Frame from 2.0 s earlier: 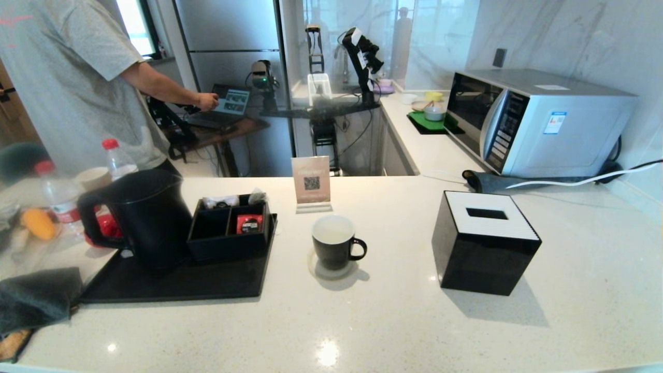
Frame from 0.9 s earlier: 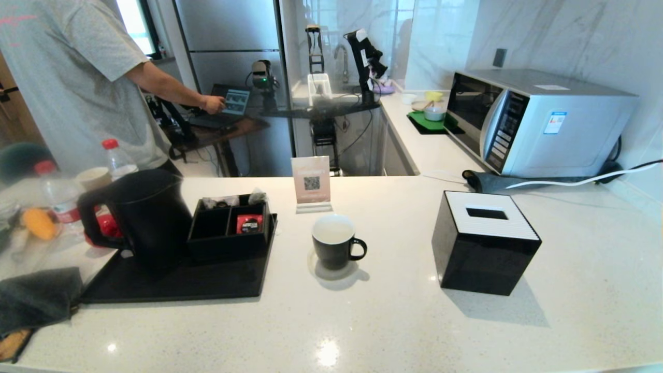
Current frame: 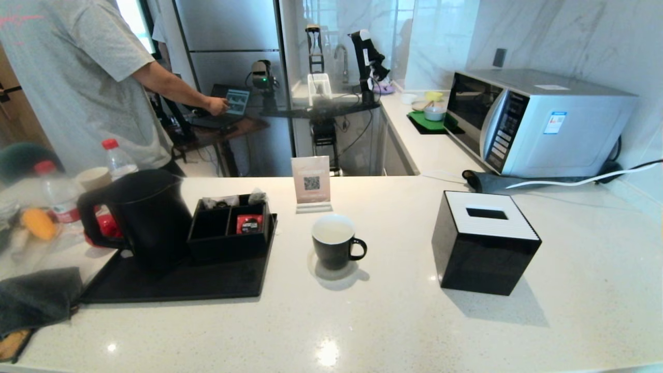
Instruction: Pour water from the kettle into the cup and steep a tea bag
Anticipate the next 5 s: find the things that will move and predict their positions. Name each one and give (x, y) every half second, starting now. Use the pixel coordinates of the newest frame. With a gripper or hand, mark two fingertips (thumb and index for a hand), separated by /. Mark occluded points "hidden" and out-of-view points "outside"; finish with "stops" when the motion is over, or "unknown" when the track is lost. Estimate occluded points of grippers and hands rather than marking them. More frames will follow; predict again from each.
human hand: (225, 99)/(227, 107) (225, 97)/(227, 104) (225, 81)/(228, 90) (237, 83)/(237, 92) (250, 85)/(248, 93) (252, 78)/(254, 86) (252, 76)/(254, 85) (247, 73)/(250, 82) (249, 77)/(251, 85) stops
robot's left gripper: outside (4, 255)/(7, 254) (3, 287)/(58, 276) outside/(40, 324) outside/(40, 300) outside/(72, 269) (14, 273)/(83, 260) (28, 258)/(92, 247) (41, 249)/(101, 241) (47, 237)/(105, 231) (56, 229)/(112, 224)

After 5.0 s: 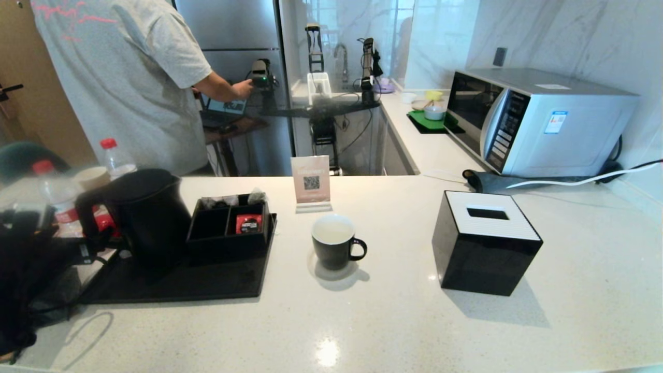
human hand: (252, 80)/(253, 87) (240, 78)/(241, 84) (215, 77)/(220, 84) (216, 76)/(220, 83) (217, 74)/(221, 82) (220, 73)/(224, 82) (225, 70)/(228, 78) (228, 70)/(232, 77) (227, 69)/(238, 76) (230, 74)/(238, 84) (234, 78)/(238, 87)
robot's left gripper: (56, 229)/(112, 224) (62, 218)/(117, 215) (66, 209)/(119, 207) (68, 200)/(121, 199) (73, 193)/(125, 193) (71, 190)/(124, 190) (70, 187)/(123, 187) (70, 187)/(123, 187) (73, 189)/(125, 189) (76, 189)/(128, 189) (80, 188)/(131, 188)

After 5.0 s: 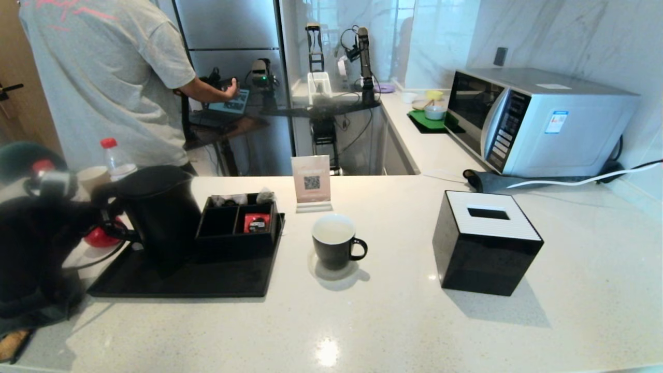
black electric kettle: (154, 213) (152, 212) (149, 212) (146, 213) (140, 216) (134, 219) (129, 227) (125, 234) (130, 241) (164, 247) (193, 250)
robot's left gripper: (80, 188)/(131, 188) (95, 188)/(118, 188) (100, 188)/(112, 189) (97, 188)/(109, 188) (90, 186)/(102, 186) (75, 185)/(89, 185) (59, 185)/(74, 184) (50, 191)/(66, 191) (60, 192)/(77, 193) (107, 190)/(122, 192) (135, 187)/(150, 189)

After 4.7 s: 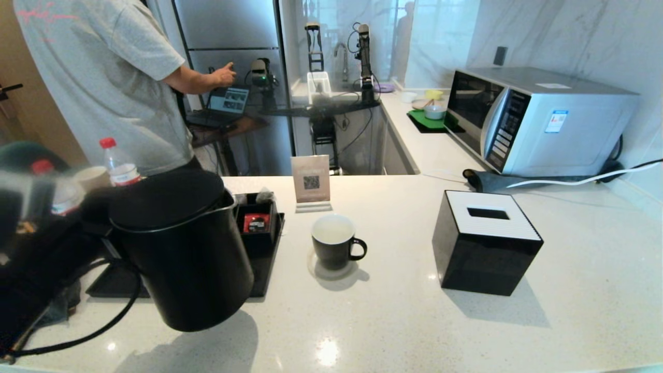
black electric kettle: (180, 248) (204, 252) (219, 246) (233, 240) (242, 239) (246, 242) (246, 243) (249, 240) (251, 237) (256, 239) (260, 243)
human hand: (232, 63)/(236, 74) (242, 73)/(245, 82) (246, 75)/(249, 84) (249, 77)/(252, 85) (246, 73)/(249, 81) (237, 74)/(239, 83) (231, 84)/(231, 92) (230, 88)/(230, 96) (228, 93)/(229, 100) stops
robot's left gripper: (119, 187)/(134, 189) (145, 188)/(160, 191) (154, 183)/(169, 185) (165, 184)/(182, 185) (179, 186)/(196, 188) (186, 188)/(201, 191) (189, 189)/(205, 193) (196, 184)/(210, 188) (197, 177)/(212, 182) (207, 178)/(221, 183) (213, 181)/(227, 186)

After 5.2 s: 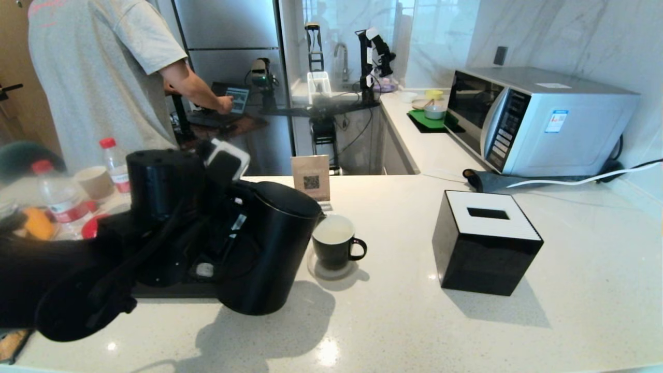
human hand: (231, 97)/(232, 105) (233, 98)/(234, 106) (234, 99)/(235, 106) (235, 100)/(235, 107) (231, 92)/(232, 100) (222, 77)/(225, 85) (221, 70)/(224, 79) (229, 75)/(233, 84) (238, 80)/(241, 89) stops

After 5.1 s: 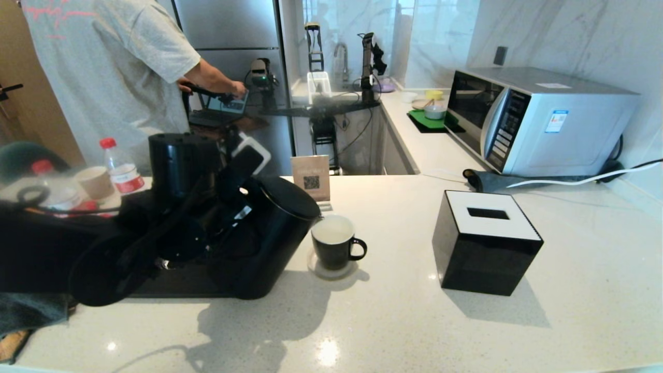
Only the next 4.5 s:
human hand: (242, 83)/(246, 91) (235, 73)/(239, 82) (234, 71)/(237, 80) (233, 71)/(236, 80) (232, 70)/(234, 80) (234, 71)/(240, 80) (235, 71)/(246, 80) (234, 67)/(246, 75) (235, 67)/(247, 74) (233, 63)/(245, 70)

